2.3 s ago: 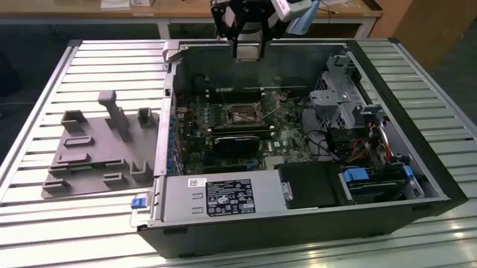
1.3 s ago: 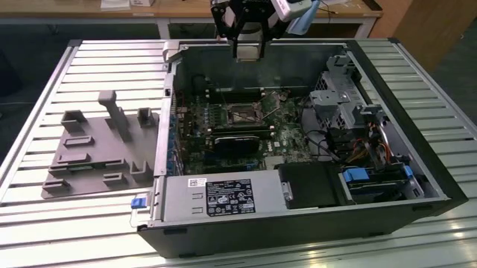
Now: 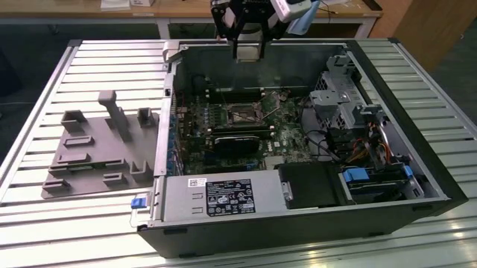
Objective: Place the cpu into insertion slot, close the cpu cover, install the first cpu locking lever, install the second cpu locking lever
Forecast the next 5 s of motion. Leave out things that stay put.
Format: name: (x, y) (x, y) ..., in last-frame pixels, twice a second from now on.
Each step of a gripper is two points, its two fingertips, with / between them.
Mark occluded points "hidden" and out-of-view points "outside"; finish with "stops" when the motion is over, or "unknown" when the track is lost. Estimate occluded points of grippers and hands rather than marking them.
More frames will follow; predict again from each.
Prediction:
silver square CPU: (247, 54) (247, 57) (247, 61) (247, 65) (247, 68) (247, 72) (246, 75) (246, 79) (246, 82) (245, 85) (245, 86)
gripper: (258, 63)/(236, 63) (258, 66)/(236, 66) (257, 69)/(236, 69) (257, 73)/(236, 73) (256, 76)/(236, 76) (256, 79)/(235, 80) (255, 83)/(235, 83) (255, 86)/(235, 86) (254, 89)/(234, 89) (254, 91)/(235, 90) (254, 93)/(235, 91)

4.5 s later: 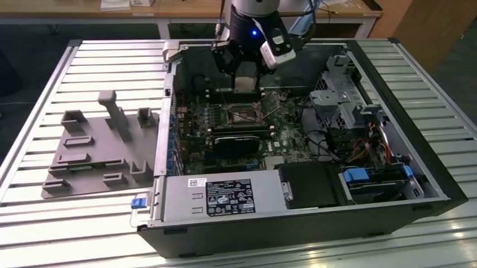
gripper: (254, 91)/(235, 90) (254, 93)/(235, 91) (255, 95)/(236, 92) (255, 96)/(237, 91) (256, 96)/(237, 91) (256, 97)/(238, 91) (256, 98)/(239, 91) stops

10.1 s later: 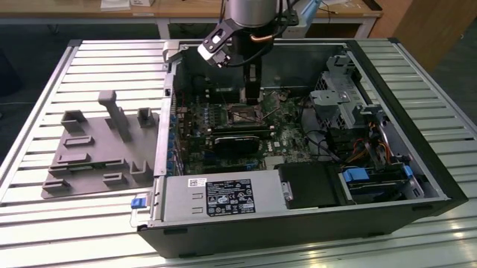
silver square CPU: (250, 95) (250, 97) (249, 98) (249, 101) (248, 103) (248, 104) (247, 105) (247, 107) stops
gripper: (251, 109)/(251, 95) (251, 110)/(251, 96) (251, 111)/(250, 97) (250, 114)/(249, 100) (249, 116)/(248, 102) (249, 117)/(247, 103) (248, 118)/(246, 104) (247, 118)/(245, 105) stops

